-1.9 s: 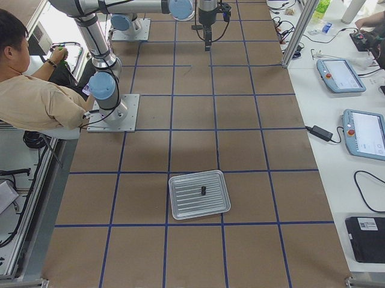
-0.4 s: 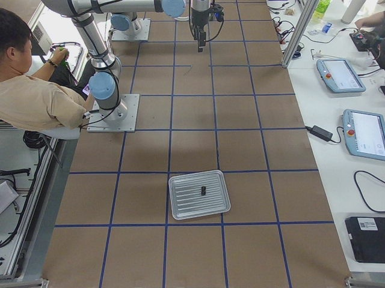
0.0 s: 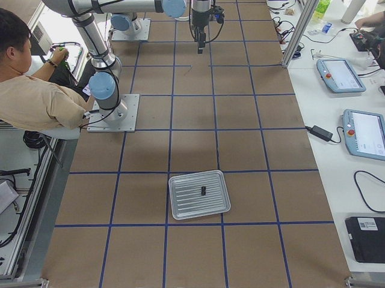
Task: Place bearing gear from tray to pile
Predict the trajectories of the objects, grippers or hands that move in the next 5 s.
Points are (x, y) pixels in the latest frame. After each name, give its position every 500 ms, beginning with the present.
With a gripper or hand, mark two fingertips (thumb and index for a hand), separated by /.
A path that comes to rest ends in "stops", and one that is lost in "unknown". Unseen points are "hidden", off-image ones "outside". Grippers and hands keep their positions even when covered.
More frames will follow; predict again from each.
small black bearing gear: (203, 188) (203, 188) (203, 188) (203, 188) (203, 188) (203, 188) (204, 189) (204, 189) (205, 188) (206, 184) (206, 179)
robot's right gripper: (197, 42)/(200, 53) (197, 50)/(200, 61) (198, 74)/(205, 88) (201, 125)/(213, 140) (203, 168)/(219, 180) (203, 181)/(218, 189) (198, 182)/(212, 189) (196, 184)/(207, 190) (198, 186)/(204, 189) stops

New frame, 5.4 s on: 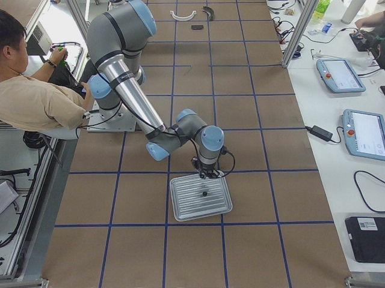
small black bearing gear: (207, 176) (209, 142) (212, 107) (211, 75) (202, 58) (200, 59) (199, 59) hidden hidden hidden (199, 59)
robot's left gripper: outside outside outside outside outside outside outside (202, 14)/(202, 21) (202, 37)/(201, 46) (201, 48)/(200, 57) (199, 54)/(198, 62)
robot's right gripper: (202, 174)/(206, 176) (211, 144)/(214, 146) (214, 108)/(217, 110) (211, 70)/(213, 73) (201, 55)/(202, 58) (202, 53)/(203, 61) (211, 63)/(214, 74) (218, 86)/(222, 100) (217, 123)/(220, 138) (213, 162)/(214, 180) (208, 182)/(208, 199)

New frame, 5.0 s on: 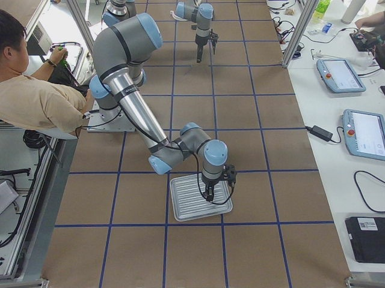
small black bearing gear: (199, 59) (199, 59) (200, 58) (201, 48) (202, 33) (199, 30) (197, 26) (195, 23) hidden hidden hidden
small black bearing gear: (205, 194) (205, 194) (206, 196) (206, 198) (207, 195) (214, 173) (222, 152) (228, 129) (227, 99) (218, 79) (214, 72)
hand on the left: (61, 48)/(66, 49) (61, 49)/(67, 50) (63, 50)/(69, 52) (62, 51)/(68, 52) (60, 51)/(66, 52) (61, 51)/(68, 54) (62, 52)/(69, 56) (62, 51)/(70, 57) (59, 46)/(66, 46) (52, 41)/(59, 42) (52, 43)/(59, 44)
hand on the right: outside (73, 80)/(76, 74) outside outside outside outside outside (80, 75)/(82, 70) stops
robot's left gripper: (199, 53)/(198, 62) (200, 56)/(199, 63) (200, 58)/(200, 60) (201, 48)/(201, 51) (203, 29)/(202, 31) (200, 15)/(199, 17) (196, 18)/(196, 20) (196, 14)/(196, 20) (202, 6)/(201, 13) outside/(206, 3) outside
robot's right gripper: (208, 181)/(208, 199) (205, 186)/(205, 199) (204, 188)/(204, 198) (204, 190)/(204, 197) (203, 192)/(204, 196) (206, 187)/(206, 192) (219, 162)/(220, 166) (228, 126)/(228, 130) (227, 97)/(227, 100) (219, 73)/(219, 76) (213, 67)/(212, 70)

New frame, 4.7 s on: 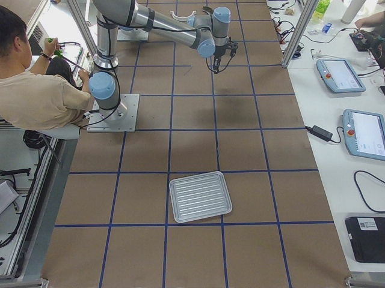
hand on the left: (50, 40)/(57, 41) (53, 44)/(60, 46) (56, 49)/(63, 51) (60, 48)/(66, 50) (63, 46)/(69, 48) (65, 45)/(71, 46) (66, 44)/(73, 45) (68, 43)/(76, 44) (71, 48)/(79, 45) (74, 53)/(83, 46) (75, 55)/(83, 46)
hand on the right: (79, 74)/(82, 70) (79, 74)/(82, 70) (79, 74)/(81, 71) (79, 74)/(81, 71) (78, 74)/(81, 71) (78, 74)/(81, 70) (79, 74)/(81, 70) (78, 73)/(81, 69) (76, 66)/(80, 60) (73, 59)/(79, 52) (73, 57)/(78, 51)
robot's left gripper: outside outside outside outside/(202, 2) (204, 3)/(204, 10) (209, 34)/(210, 42) (206, 61)/(209, 71) (207, 70)/(210, 79) (209, 73)/(211, 79) (210, 75)/(211, 78) (211, 66)/(211, 68)
robot's right gripper: (216, 70)/(215, 73) (212, 67)/(211, 70) (210, 70)/(210, 72) (213, 67)/(212, 74) (222, 71)/(221, 82) (218, 72)/(218, 85) (213, 55)/(213, 68) (212, 56)/(211, 69) (212, 53)/(211, 65) stops

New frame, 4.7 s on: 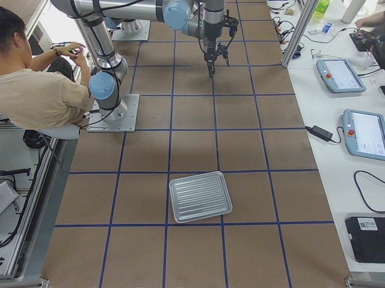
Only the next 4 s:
robot's left gripper: (210, 74)/(211, 77) (209, 57)/(210, 59) (204, 28)/(204, 30) (197, 13)/(197, 16) (195, 14)/(194, 16) (188, 21)/(187, 22) (188, 19)/(188, 22) (198, 3)/(197, 10) outside
robot's right gripper: (211, 53)/(210, 65) (211, 52)/(209, 64) (210, 48)/(207, 60) (208, 46)/(204, 57) stops

